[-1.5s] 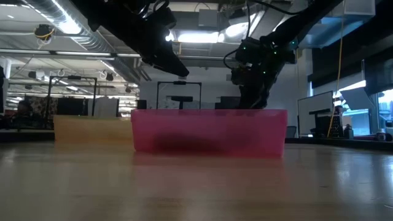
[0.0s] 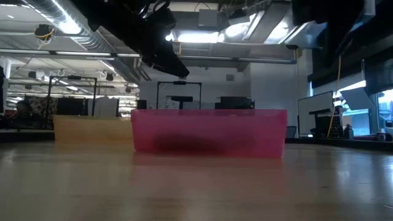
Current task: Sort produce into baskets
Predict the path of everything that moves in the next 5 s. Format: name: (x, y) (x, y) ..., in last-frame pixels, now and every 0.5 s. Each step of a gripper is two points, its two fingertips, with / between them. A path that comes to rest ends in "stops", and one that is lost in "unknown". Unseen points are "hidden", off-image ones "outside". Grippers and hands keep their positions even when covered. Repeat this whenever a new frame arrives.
orange fruit: hidden hidden hidden hidden hidden hidden hidden hidden (318, 77) (303, 80) (278, 85)
robot's left gripper: (184, 75)/(187, 74) (186, 69)/(189, 64) (185, 63)/(188, 53) (185, 62)/(188, 52) (185, 61)/(188, 52) (185, 62)/(188, 52) (185, 62)/(188, 52) (185, 62)/(188, 52) (185, 61)/(188, 52) (186, 61)/(187, 54) (185, 71)/(185, 70)
robot's right gripper: (329, 55)/(326, 69) outside outside outside outside outside outside outside (347, 74)/(339, 74) (283, 84)/(281, 82) (261, 91)/(263, 90)

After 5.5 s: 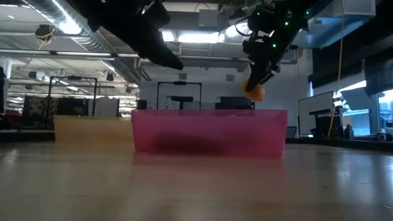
robot's left gripper: (182, 68)/(181, 66) (177, 78)/(177, 75) (176, 81)/(175, 78) (176, 82)/(176, 78) (176, 82)/(176, 78) (176, 82)/(176, 78) (174, 84)/(174, 78) (174, 75)/(172, 64) (170, 60)/(167, 47) (171, 62)/(169, 51) (171, 63)/(168, 51)
robot's right gripper: (249, 89)/(252, 89) (243, 99)/(248, 100) (243, 122)/(248, 122) (244, 125)/(248, 124) (242, 125)/(249, 124) (246, 99)/(253, 100) (301, 79)/(297, 86) outside/(378, 66) outside outside outside

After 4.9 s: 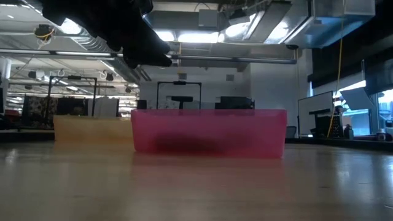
white garlic bulb: hidden hidden hidden hidden (309, 95) (309, 115) (311, 127) (311, 140) stops
robot's left gripper: (171, 63)/(168, 51) (171, 63)/(168, 51) (171, 63)/(168, 51) (178, 52)/(176, 40) (178, 51)/(177, 38) (177, 50)/(176, 37) (178, 50)/(176, 37) (178, 50)/(176, 37) (192, 35)/(192, 17) (232, 51)/(234, 36) (268, 68)/(272, 54)
robot's right gripper: outside outside outside outside (321, 67)/(320, 67) (317, 89)/(316, 90) (314, 101)/(312, 101) (316, 99)/(304, 103) (366, 70)/(355, 73) outside outside

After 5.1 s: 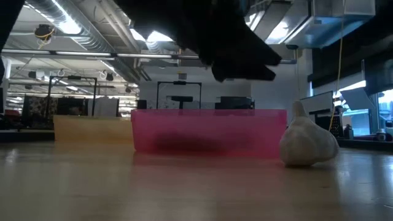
white garlic bulb: (308, 140) (308, 140) (308, 140) (308, 140) (302, 108) (240, 67) (168, 61) (130, 84) (112, 103) (109, 124) hidden
robot's left gripper: (273, 74)/(277, 60) (293, 107)/(296, 100) (297, 106)/(301, 97) (302, 106)/(304, 102) (301, 101)/(302, 100) (241, 36)/(241, 35) (168, 35)/(169, 35) (130, 78)/(131, 78) (114, 89)/(115, 89) (109, 111)/(110, 111) (103, 119)/(106, 119)
robot's right gripper: outside outside outside outside/(391, 82) outside/(390, 82) (372, 72)/(368, 75) (322, 89)/(322, 90) (292, 108)/(294, 107) (273, 110)/(275, 109) (264, 109)/(267, 109) (265, 110)/(268, 109)

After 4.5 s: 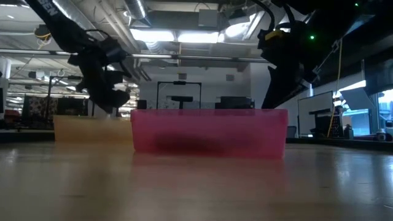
robot's left gripper: (109, 111)/(110, 111) (103, 119)/(106, 119) (110, 99)/(116, 100) (132, 61)/(134, 57) (132, 19)/(125, 7) outside outside outside outside outside outside

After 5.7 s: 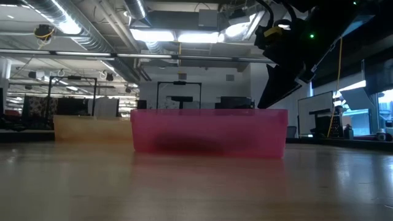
pale round vegetable: hidden hidden (111, 24) (136, 49) (131, 68) (120, 94) (112, 110) hidden hidden hidden hidden
robot's left gripper: outside outside (105, 44)/(105, 43) (135, 61)/(135, 61) (123, 73)/(125, 74) (111, 103)/(113, 104) (103, 122)/(105, 123) (96, 128)/(100, 130) (109, 99)/(115, 101) (127, 69)/(130, 67) (126, 73)/(125, 67)
robot's right gripper: (261, 107)/(263, 107) (259, 108)/(262, 107) (259, 109)/(261, 108) (259, 109)/(262, 109) (260, 110)/(262, 110) (260, 110)/(262, 110) (260, 110)/(262, 110) (260, 110)/(262, 110) (261, 111)/(263, 111) (262, 110)/(263, 109) (265, 67)/(264, 69)

